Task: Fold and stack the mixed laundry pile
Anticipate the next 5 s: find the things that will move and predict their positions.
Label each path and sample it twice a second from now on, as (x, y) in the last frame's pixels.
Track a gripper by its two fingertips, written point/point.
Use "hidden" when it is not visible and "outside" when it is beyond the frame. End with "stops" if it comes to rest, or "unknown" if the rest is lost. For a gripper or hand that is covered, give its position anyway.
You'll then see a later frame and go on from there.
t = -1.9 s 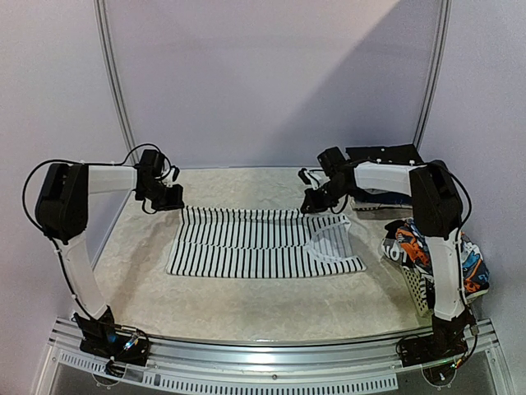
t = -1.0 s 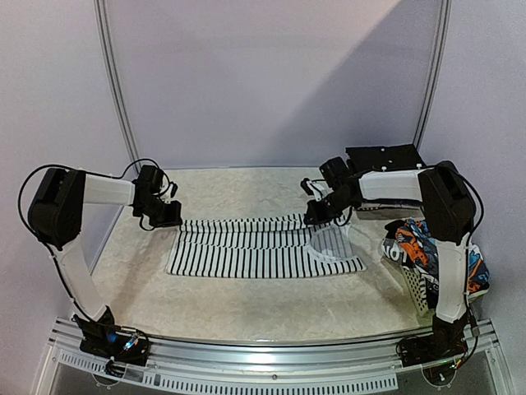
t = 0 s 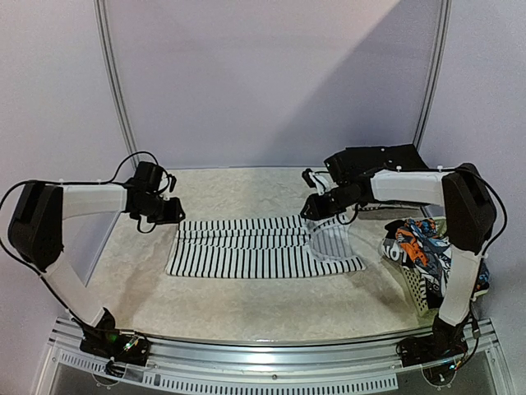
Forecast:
black and white striped shirt: (264, 248) (265, 251) (265, 255) stops
robot's left gripper: (178, 218)/(185, 217) (205, 221)/(211, 221) (206, 233)/(212, 234) (203, 237)/(209, 238) (207, 228)/(213, 230) (253, 225)/(262, 232) (265, 237)/(270, 241) (264, 247)/(268, 251) (253, 250)/(258, 255) (247, 231)/(253, 236) (237, 233)/(243, 237)
robot's right gripper: (301, 216)/(307, 215) (295, 226)/(299, 225) (302, 235)/(306, 234) (300, 251)/(304, 249) (303, 245)/(312, 242) (287, 228)/(295, 226) (291, 236)/(297, 236) (290, 235)/(296, 234) (290, 235)/(297, 234) (295, 230)/(303, 229) (295, 242)/(304, 240)

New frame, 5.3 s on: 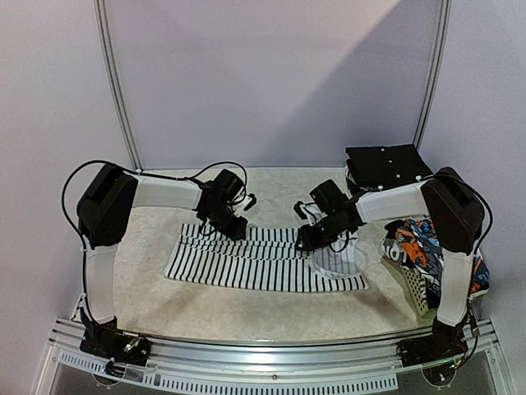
black and white striped shirt: (265, 258) (264, 258) (263, 258) (262, 255) (256, 248) (244, 249) (259, 254) (287, 250) (292, 249) stops
robot's left gripper: (238, 233)/(244, 237) (233, 229)/(238, 232) (226, 228)/(233, 231) (220, 226)/(227, 228) (206, 233)/(212, 235) (199, 256)/(206, 256) (220, 274)/(228, 274) (265, 282)/(273, 281) (249, 273)/(263, 274) (245, 293)/(259, 298) (251, 311)/(262, 316)
robot's right gripper: (297, 248)/(304, 246) (302, 252)/(308, 250) (300, 250)/(309, 246) (295, 276)/(304, 272) (295, 247)/(304, 246) (290, 226)/(298, 225) (292, 213)/(300, 214) (296, 203)/(304, 204) (287, 202)/(301, 202) (300, 242)/(320, 236) (332, 287)/(352, 286)

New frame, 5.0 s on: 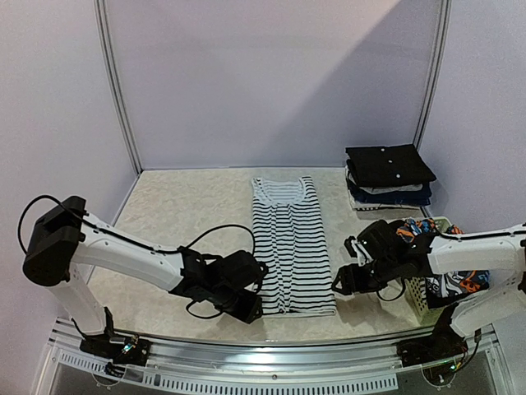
black and white striped shirt: (292, 249) (292, 249) (292, 249) (292, 249) (291, 243) (289, 231) (289, 225) (289, 222) (288, 220) stops
robot's left gripper: (251, 311)/(262, 316) (255, 313)/(262, 317) (259, 314)/(263, 316) (260, 315)/(261, 315) (263, 307)/(263, 307) (265, 265)/(265, 265) (260, 228)/(260, 228) (257, 221)/(257, 221) (258, 217)/(258, 217) stops
robot's right gripper: (332, 287)/(352, 286) (331, 300)/(346, 300) (330, 309)/(336, 309) (333, 310)/(334, 310) (332, 289)/(333, 289) (323, 251)/(324, 251) (322, 221)/(323, 221) (317, 213)/(318, 213) stops

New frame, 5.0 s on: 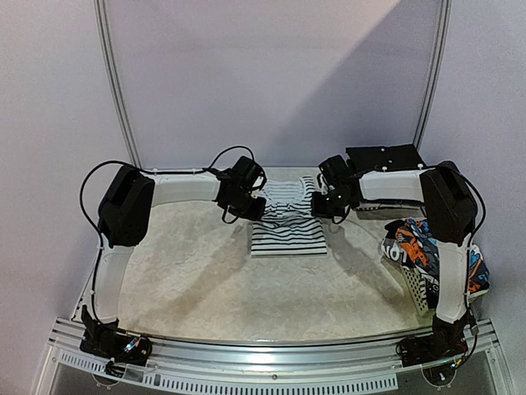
black and white striped shirt: (288, 217) (288, 217) (288, 217) (287, 217) (287, 217) (287, 216) (287, 216) (287, 216) (287, 216) (287, 221) (287, 233)
robot's left gripper: (257, 215)/(258, 215) (247, 206)/(259, 208) (236, 201)/(247, 203) (260, 220)/(268, 221) (263, 231)/(269, 232) (250, 232)/(260, 237) (243, 233)/(258, 243) (247, 249)/(258, 255) (249, 252)/(257, 256) (253, 255)/(253, 255) (252, 275)/(252, 275)
robot's right gripper: (316, 212)/(317, 213) (313, 209)/(325, 212) (295, 196)/(306, 197) (273, 222)/(278, 222) (277, 215)/(282, 216) (274, 207)/(283, 207) (304, 215)/(319, 215) (321, 251)/(333, 251) (322, 251)/(329, 251) (323, 252)/(323, 252) (328, 271)/(328, 271)

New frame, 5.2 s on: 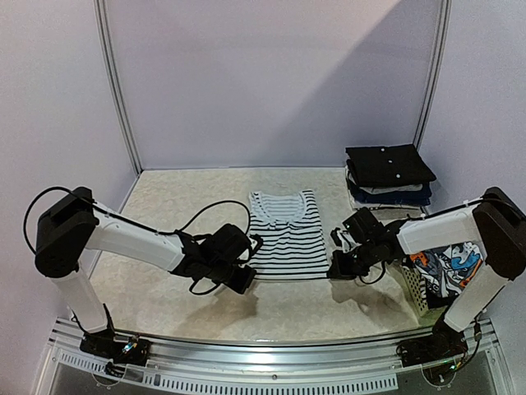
black and white striped shirt: (287, 238) (290, 242) (293, 248) (294, 248) (294, 244) (293, 241) (293, 239) stops
robot's left gripper: (251, 280)/(251, 280) (255, 280)/(255, 280) (257, 273)/(257, 273) (254, 251)/(254, 251) (249, 236)/(249, 236) (248, 222)/(248, 222) (251, 216)/(251, 216) (251, 217)/(251, 217) (249, 220)/(249, 220) (236, 207)/(254, 213) (266, 213)/(273, 216)
robot's right gripper: (329, 275)/(329, 275) (333, 275)/(333, 275) (344, 262)/(344, 262) (347, 235)/(347, 235) (338, 218)/(338, 218) (334, 209)/(334, 209) (329, 210)/(329, 210) (325, 210)/(326, 210) (322, 209)/(323, 209) (316, 192)/(330, 192) (308, 223)/(314, 222)

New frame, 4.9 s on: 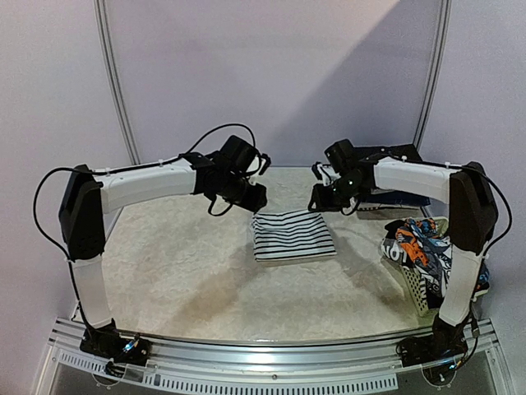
robot's left gripper: (257, 201)/(266, 205) (279, 240)/(283, 242) (265, 259)/(268, 261) (259, 238)/(263, 240) (270, 239)/(274, 241) (264, 252)/(267, 253) (265, 235)/(270, 237) (264, 219)/(268, 221) (254, 223)/(257, 224) (243, 220)/(248, 222) (259, 193)/(279, 223)
robot's right gripper: (309, 209)/(317, 209) (312, 243)/(316, 243) (315, 251)/(319, 251) (304, 228)/(314, 229) (306, 217)/(315, 218) (310, 215)/(318, 216) (313, 212)/(324, 212) (316, 241)/(324, 241) (320, 253)/(328, 253) (326, 253)/(337, 253) (331, 231)/(354, 233)

